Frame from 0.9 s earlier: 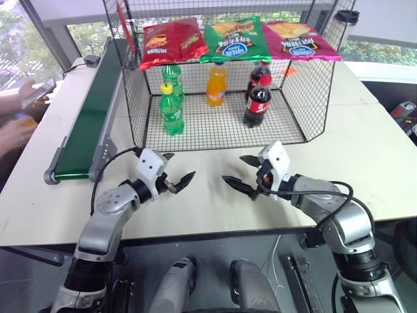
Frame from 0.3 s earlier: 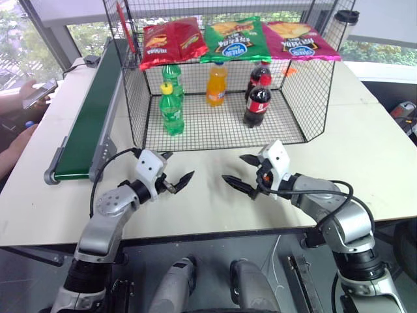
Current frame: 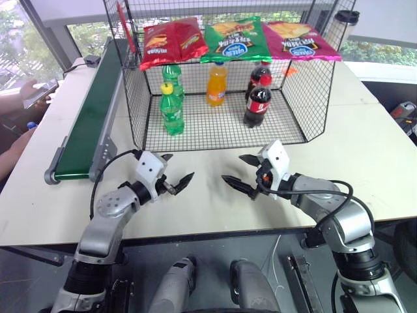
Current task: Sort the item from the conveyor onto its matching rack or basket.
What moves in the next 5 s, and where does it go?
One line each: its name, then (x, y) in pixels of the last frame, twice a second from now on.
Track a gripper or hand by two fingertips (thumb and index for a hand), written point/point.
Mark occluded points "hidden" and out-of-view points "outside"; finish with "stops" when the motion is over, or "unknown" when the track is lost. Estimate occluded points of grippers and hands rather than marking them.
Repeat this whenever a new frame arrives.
orange soda bottle with blue cap: (33, 138) (26, 114) (61, 43) (104, 42) (97, 56) (87, 72) (75, 96) (72, 103) (70, 109) (77, 112) (135, 129)
left gripper: (173, 155)/(195, 172) (173, 155)/(194, 173) (174, 155)/(195, 173) (169, 154)/(190, 172) (138, 147)/(165, 164) (70, 142)/(105, 145) (51, 145)/(85, 144) (58, 140)/(91, 140) (65, 135)/(96, 137) (78, 130)/(109, 133) (135, 142)/(156, 154)
right gripper: (238, 156)/(221, 175) (238, 156)/(221, 175) (238, 156)/(221, 176) (234, 158)/(219, 180) (220, 162)/(212, 195) (208, 158)/(203, 194) (207, 158)/(202, 194) (207, 158)/(202, 193) (208, 158)/(203, 192) (209, 155)/(203, 189) (211, 139)/(201, 170)
hand on the left: (29, 132)/(38, 127) (22, 101)/(37, 93) (47, 29)/(61, 24) (93, 23)/(107, 18) outside outside outside outside outside outside outside

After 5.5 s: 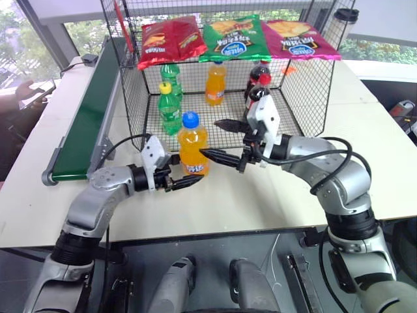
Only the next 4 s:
orange soda bottle with blue cap: (193, 146) (202, 149) (208, 150) (208, 150) (214, 129) (220, 109) (211, 111) (212, 113) (214, 113)
left gripper: (191, 155)/(204, 175) (199, 156)/(212, 177) (205, 157)/(218, 179) (201, 151)/(220, 180) (181, 144)/(202, 167) (161, 138)/(184, 154) stops
right gripper: (214, 123)/(199, 151) (210, 126)/(195, 155) (207, 124)/(192, 149) (207, 125)/(192, 149) (217, 108)/(199, 125) (227, 91)/(205, 100) (220, 94)/(198, 103) (222, 93)/(198, 102) (225, 80)/(196, 91)

